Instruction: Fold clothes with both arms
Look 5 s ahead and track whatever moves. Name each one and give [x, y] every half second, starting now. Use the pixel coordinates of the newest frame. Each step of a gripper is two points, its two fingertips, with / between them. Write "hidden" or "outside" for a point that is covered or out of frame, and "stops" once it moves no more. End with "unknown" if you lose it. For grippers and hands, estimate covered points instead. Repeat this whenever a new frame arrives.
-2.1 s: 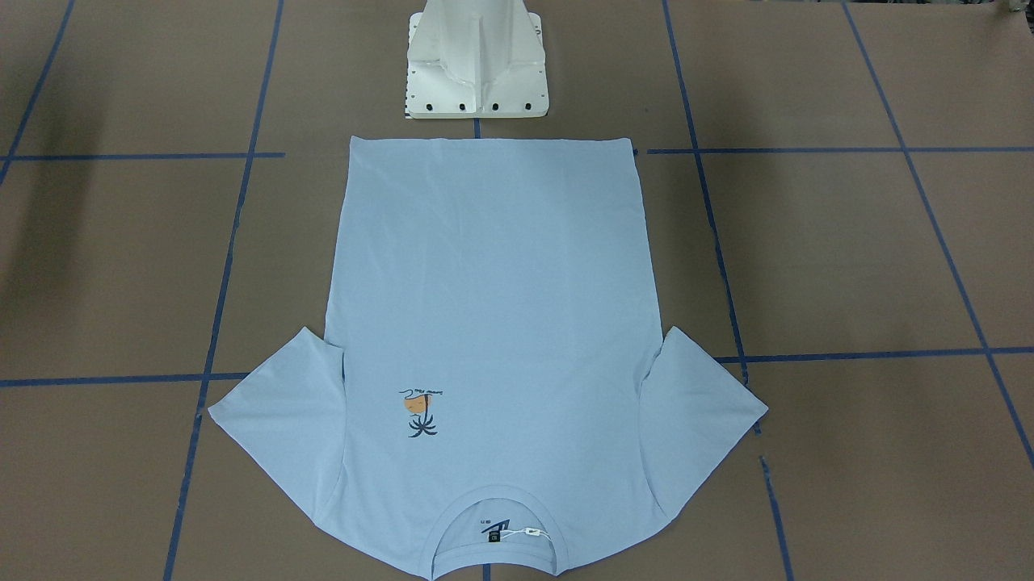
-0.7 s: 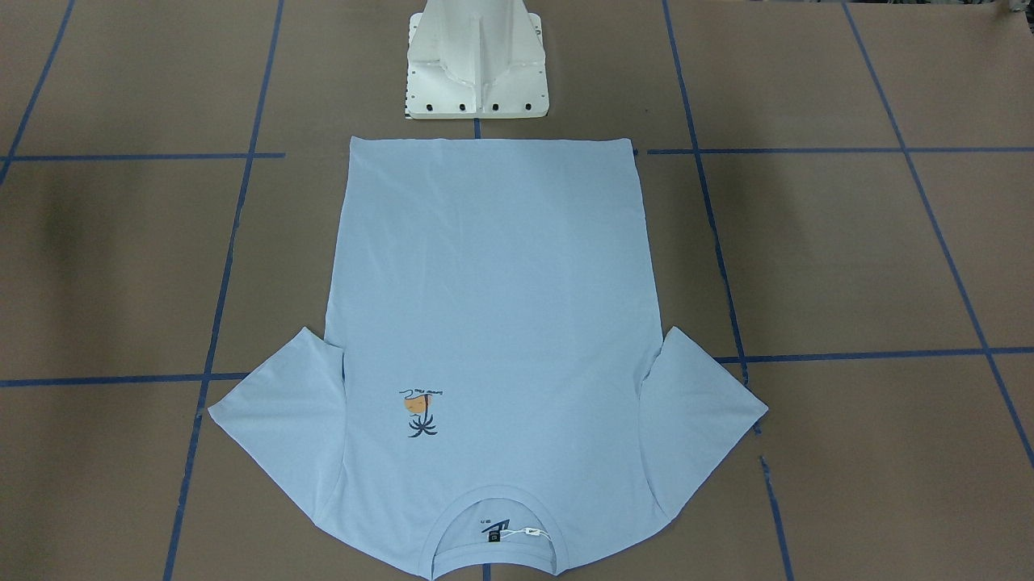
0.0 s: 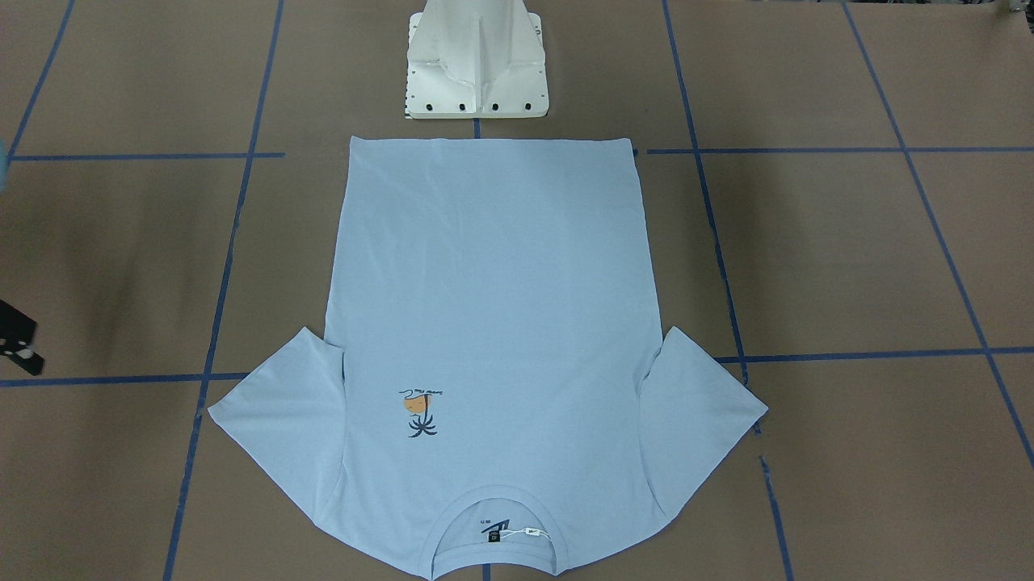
robot's left gripper: outside outside outside outside outside outside outside outside outside outside/[978, 291] [868, 389]/[826, 378]
robot's right gripper: [47, 373]/outside [218, 412]/[155, 423] [237, 411]/[198, 416] [239, 409]/[207, 413] [228, 412]/[221, 413] [267, 415]/[266, 415] [388, 395]/[387, 395] [423, 396]/[421, 395] [445, 407]/[390, 403] [330, 416]/[254, 423] [103, 394]/[16, 417]

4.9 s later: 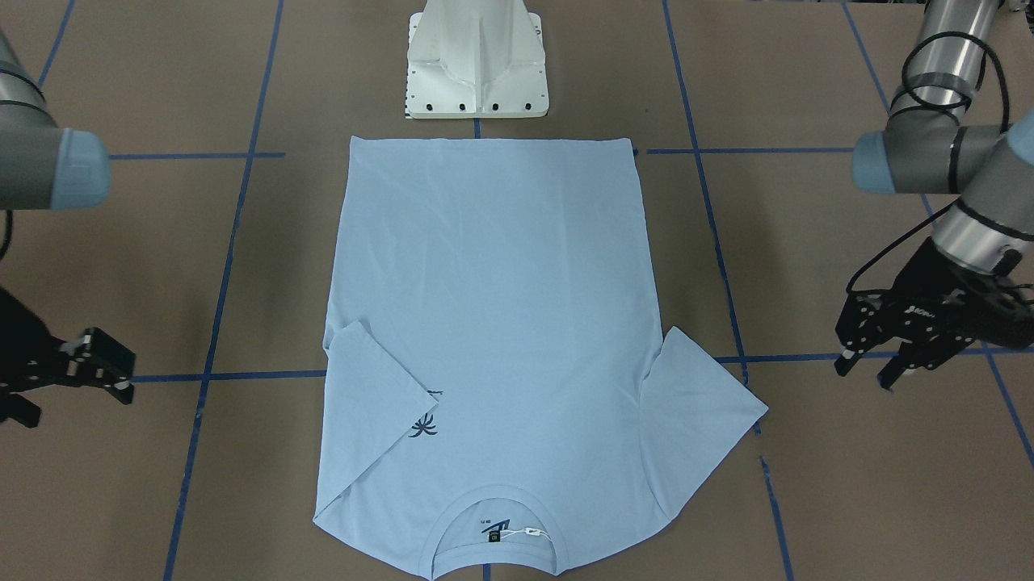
robot's left gripper: [886, 383]/[839, 369] [805, 411]/[768, 405] [779, 412]/[745, 408] [773, 412]/[746, 409] [755, 412]/[752, 412] [700, 400]/[699, 400] [609, 385]/[608, 385] [585, 402]/[584, 402] [592, 398]/[568, 398] [619, 363]/[558, 357] [621, 295]/[564, 282]
robot's right gripper: [131, 398]/[45, 419] outside outside outside outside outside outside outside outside [97, 317]/[21, 332] [224, 219]/[162, 225]

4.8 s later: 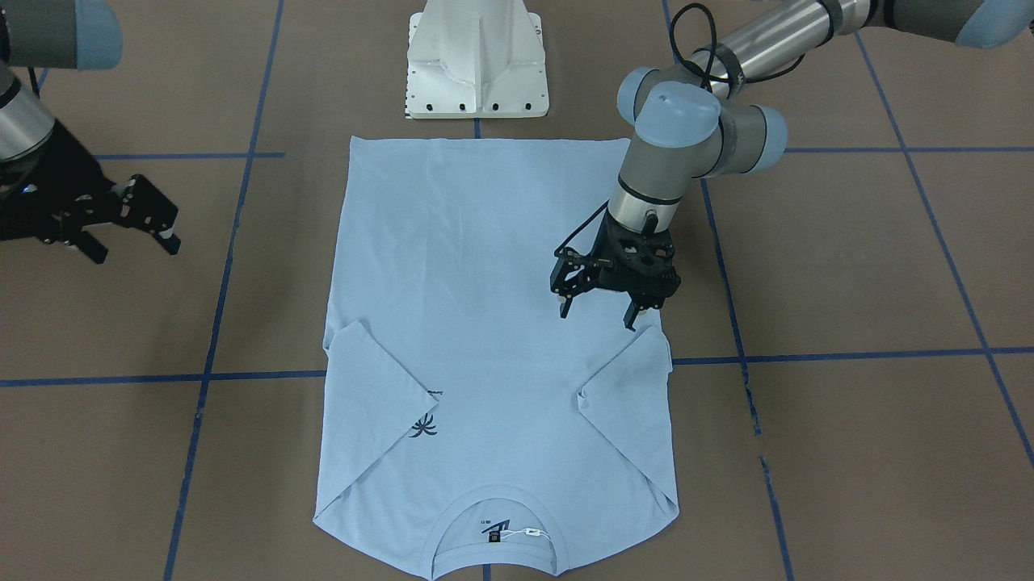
robot's left gripper: [624, 326]/[565, 316] [626, 251]/[571, 238] [636, 190]/[586, 178] [645, 149]/[605, 147] [642, 142]/[610, 143] [637, 145]/[611, 146] [632, 147]/[610, 148] [621, 148]/[617, 148] [615, 146]/[614, 146] stops
robot's right gripper: [176, 252]/[108, 261] [291, 179]/[236, 183] [354, 132]/[311, 131] [356, 120]/[320, 116] [358, 118]/[322, 114] [359, 118]/[322, 115] [359, 118]/[322, 115] [361, 117]/[322, 114] [379, 116]/[344, 109] [376, 130]/[345, 122] [367, 146]/[338, 138]

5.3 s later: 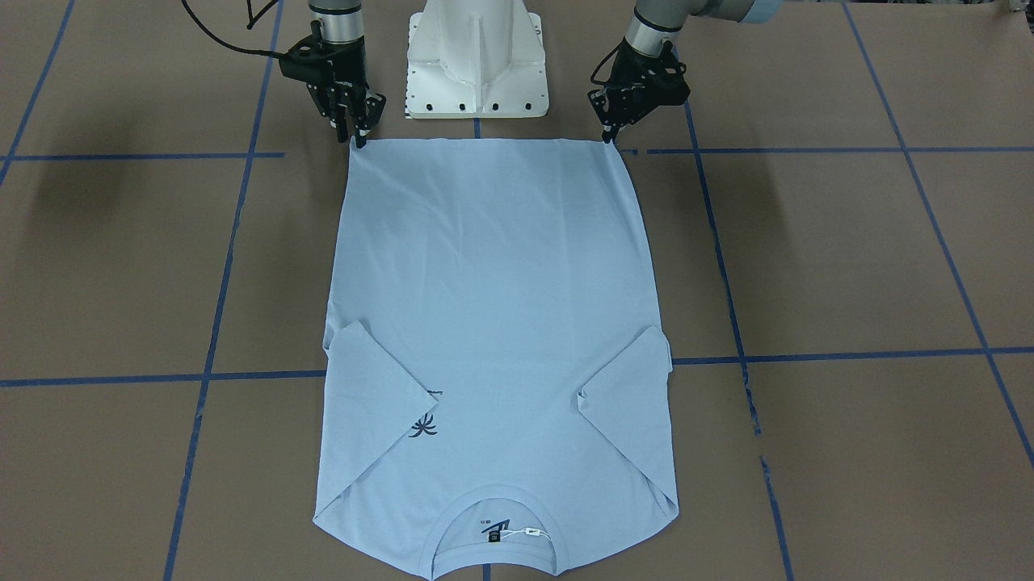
light blue T-shirt: [494, 361] [494, 361] [494, 342] [493, 286] [491, 231] [495, 271] [499, 292] [502, 304] [505, 317] stops
robot's left gripper: [607, 143]/[606, 143] [603, 142]/[602, 142] [594, 122]/[594, 122] [601, 2]/[601, 2] outside [643, 116]/[642, 116] [670, 239]/[670, 239] [667, 340]/[666, 340] [671, 362]/[670, 362] [682, 352]/[646, 350] [665, 266]/[611, 255]
robot's right gripper: [365, 148]/[342, 141] [357, 147]/[352, 145] [352, 132]/[352, 132] [318, 37]/[317, 37] [303, 40]/[303, 40] [307, 134]/[306, 134] [323, 262]/[322, 261] [337, 342]/[336, 341] [337, 369]/[336, 369] [340, 382]/[305, 370] [353, 370]/[291, 361]

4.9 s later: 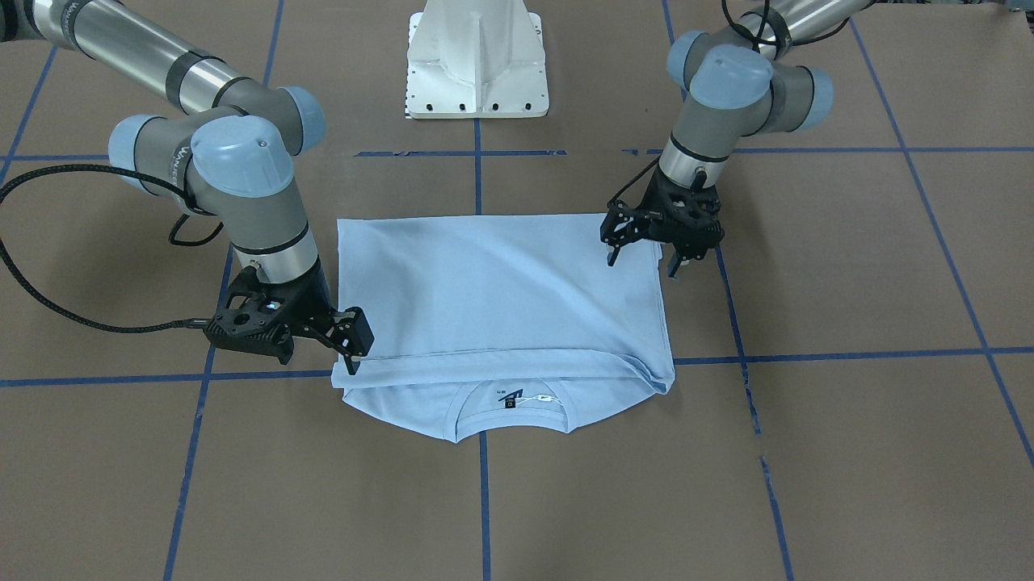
light blue T-shirt: [504, 320] [504, 320] [504, 320] [509, 321] [517, 325] [552, 349] [604, 390] [635, 415] stops
robot's left gripper: [667, 277]/[612, 267] [660, 227]/[612, 220] [651, 225]/[625, 223] [646, 226]/[632, 225] [651, 232]/[651, 232] [736, 323]/[736, 323] [802, 474]/[801, 474] [847, 491]/[818, 488] [855, 460]/[784, 448] stops
robot's right gripper: [353, 371]/[291, 361] [352, 369]/[290, 361] [351, 369]/[289, 361] [351, 370]/[289, 362] [350, 370]/[288, 362] [350, 370]/[288, 362] [350, 370]/[288, 362] [376, 363]/[314, 355] [471, 370]/[418, 354] [511, 367]/[468, 352] [507, 363]/[471, 351]

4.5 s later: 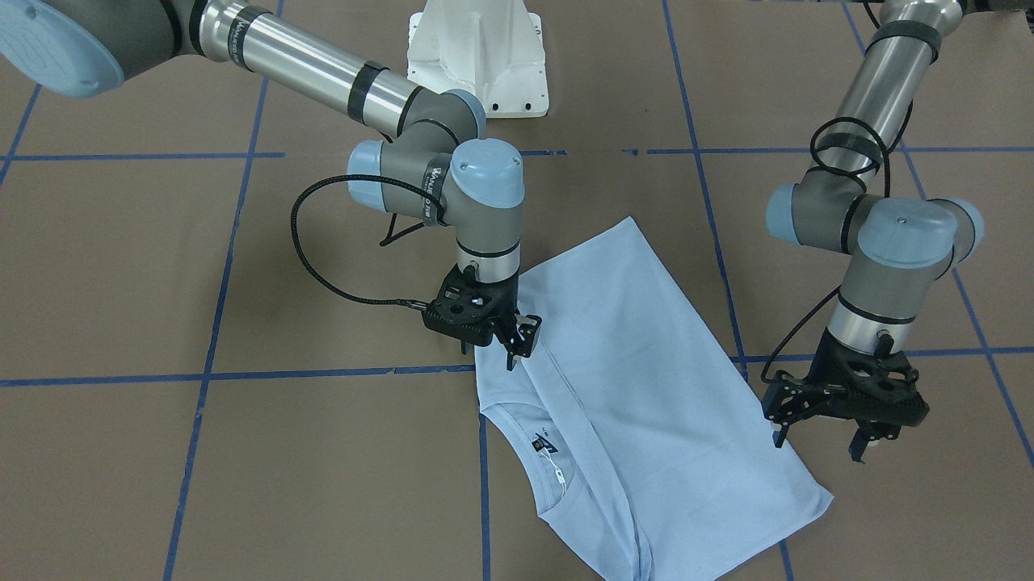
light blue T-shirt: [635, 415] [635, 415] [635, 415] [635, 415] [582, 386] [528, 356] [497, 335] [486, 321] [475, 308] stops
robot's left gripper: [850, 457]/[779, 444] [848, 457]/[777, 444] [848, 456]/[777, 443] [845, 455]/[774, 442] [844, 455]/[773, 442] [841, 455]/[771, 441] [838, 453]/[767, 440] [835, 453]/[765, 439] [831, 451]/[761, 437] [816, 445]/[749, 432] [814, 445]/[746, 431]
robot's right gripper: [511, 367]/[469, 352] [507, 362]/[472, 351] [500, 360]/[473, 353] [485, 358]/[483, 357] [455, 347]/[454, 347] [407, 274]/[405, 274] [378, 208]/[377, 208] [390, 192]/[376, 192] [418, 167]/[370, 173] [425, 150]/[389, 159] [419, 154]/[398, 160]

